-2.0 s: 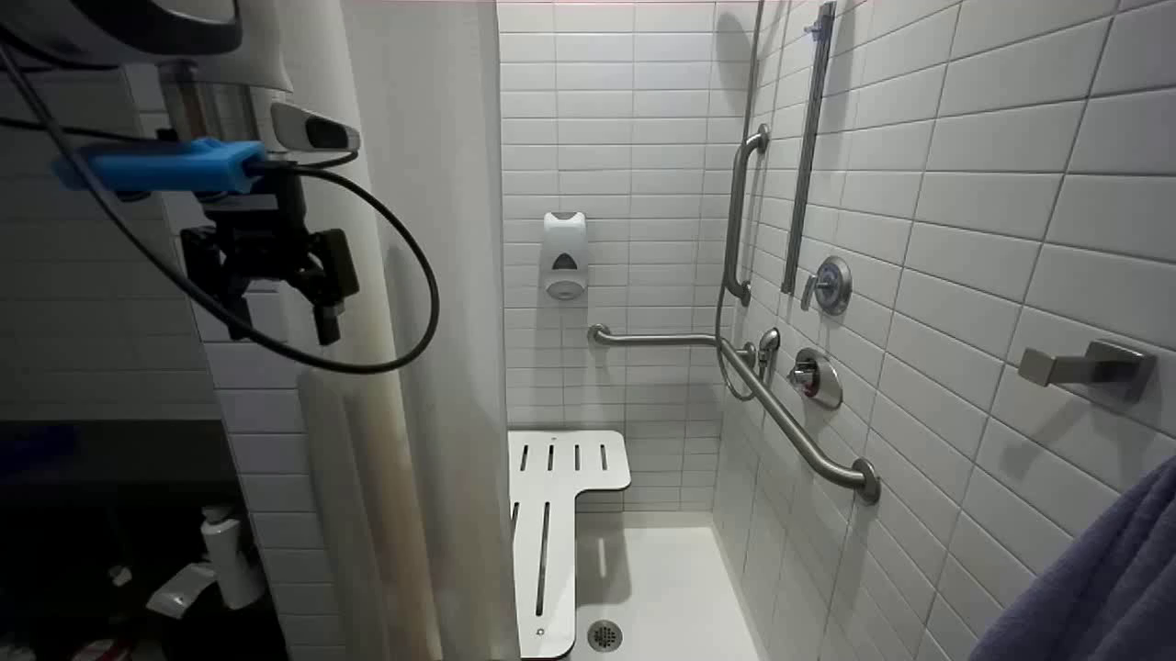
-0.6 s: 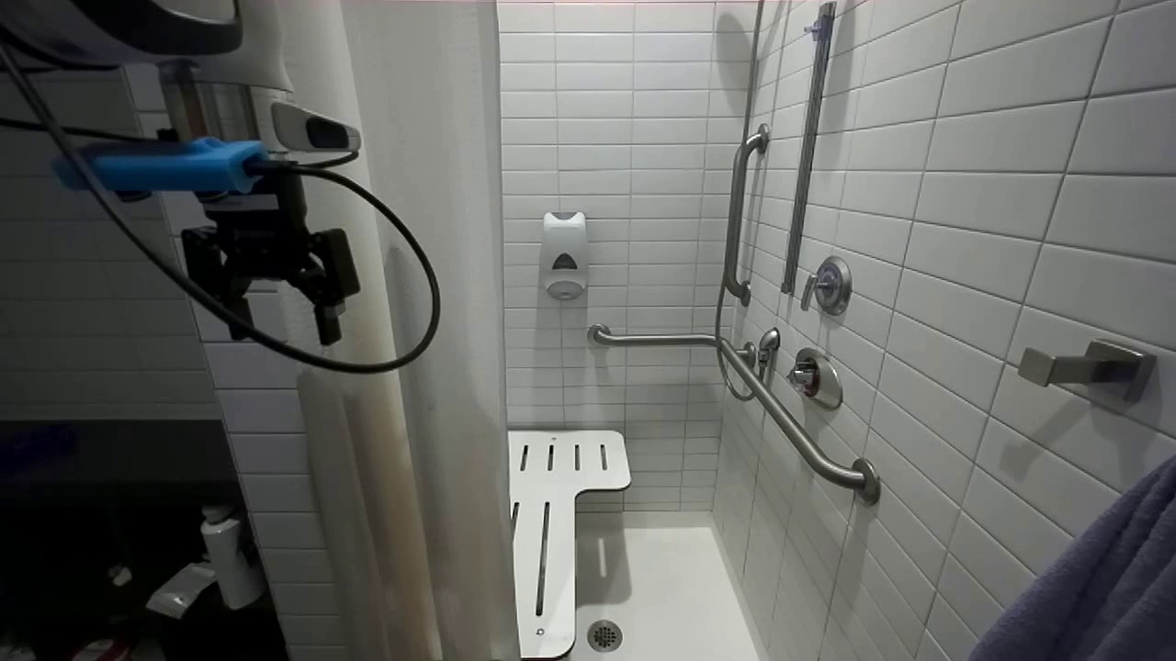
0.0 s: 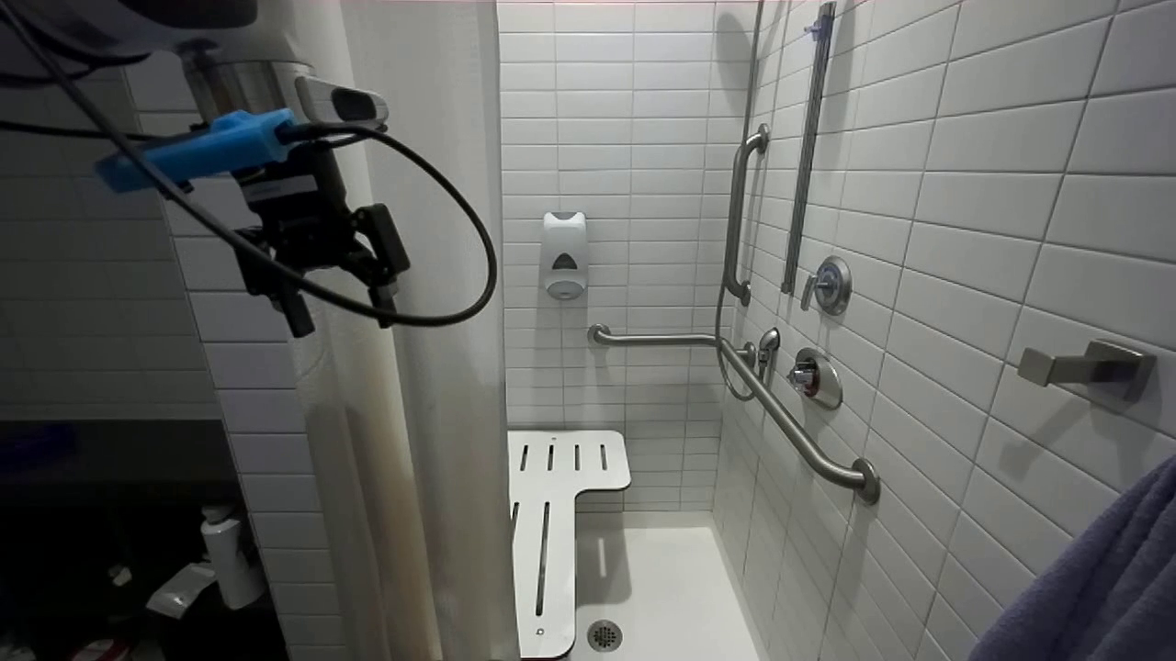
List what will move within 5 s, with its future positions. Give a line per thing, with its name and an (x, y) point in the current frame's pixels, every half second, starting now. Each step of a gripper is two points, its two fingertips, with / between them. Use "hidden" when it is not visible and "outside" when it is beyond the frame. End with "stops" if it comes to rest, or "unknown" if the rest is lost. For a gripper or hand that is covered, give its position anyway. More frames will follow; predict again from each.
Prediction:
gripper: (389, 328)/(310, 337) (426, 278)/(353, 305) (433, 249)/(370, 288) (440, 284)/(372, 316) (468, 308)/(390, 333) (492, 304)/(411, 332) (487, 316)/(405, 346) (486, 308)/(400, 336) (490, 310)/(401, 336) (494, 322)/(404, 348) (579, 284)/(506, 316)

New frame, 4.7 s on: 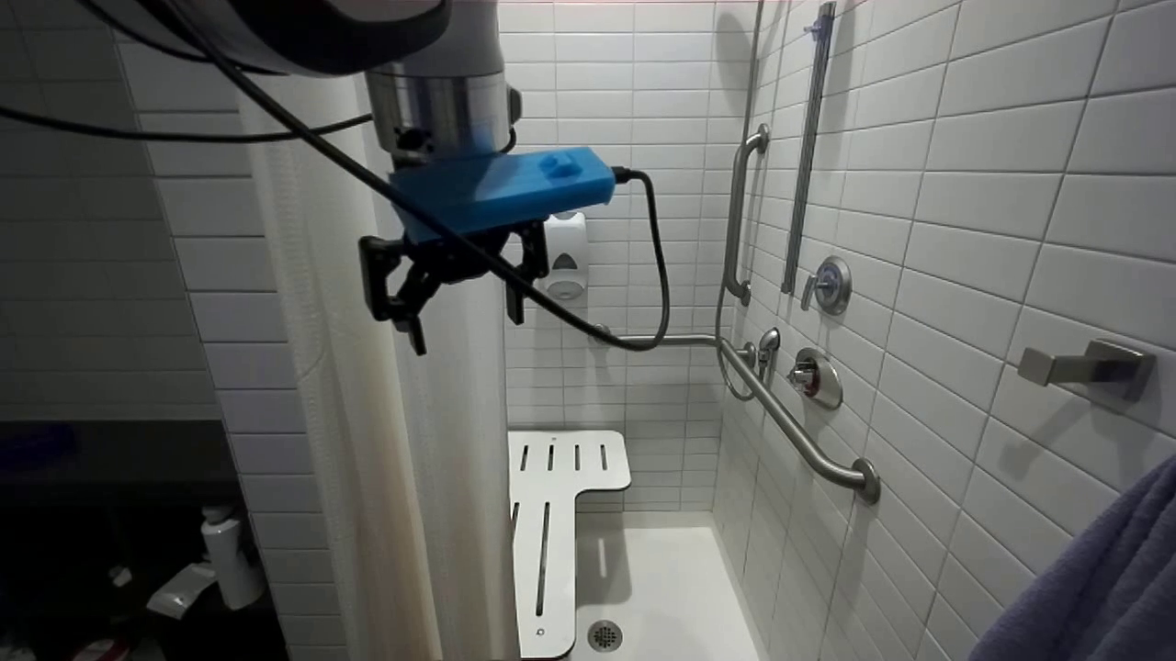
gripper: (513, 324)/(425, 352) (594, 263)/(530, 295) (586, 248)/(543, 276) (602, 236)/(568, 262) (615, 216)/(586, 237) (624, 211)/(596, 231) (607, 203)/(580, 223) (564, 150)/(552, 161) (549, 131)/(549, 142) (549, 129)/(551, 146) (544, 121)/(557, 156)

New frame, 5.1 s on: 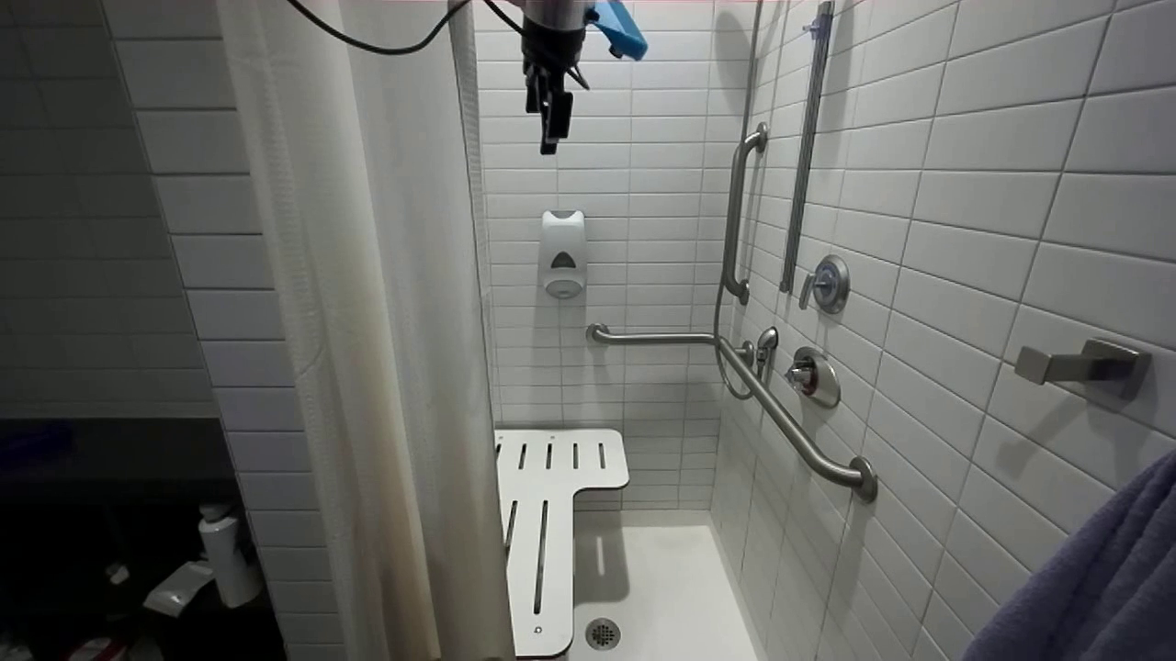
white shower curtain: (382, 308) (375, 310) (373, 312) (371, 314) (363, 318) (356, 321) stops
gripper: (531, 115)/(546, 153) (475, 77)/(492, 117) (475, 81)/(492, 121) (465, 89)/(484, 127) (398, 84)/(427, 117) (380, 89)/(417, 118) stops

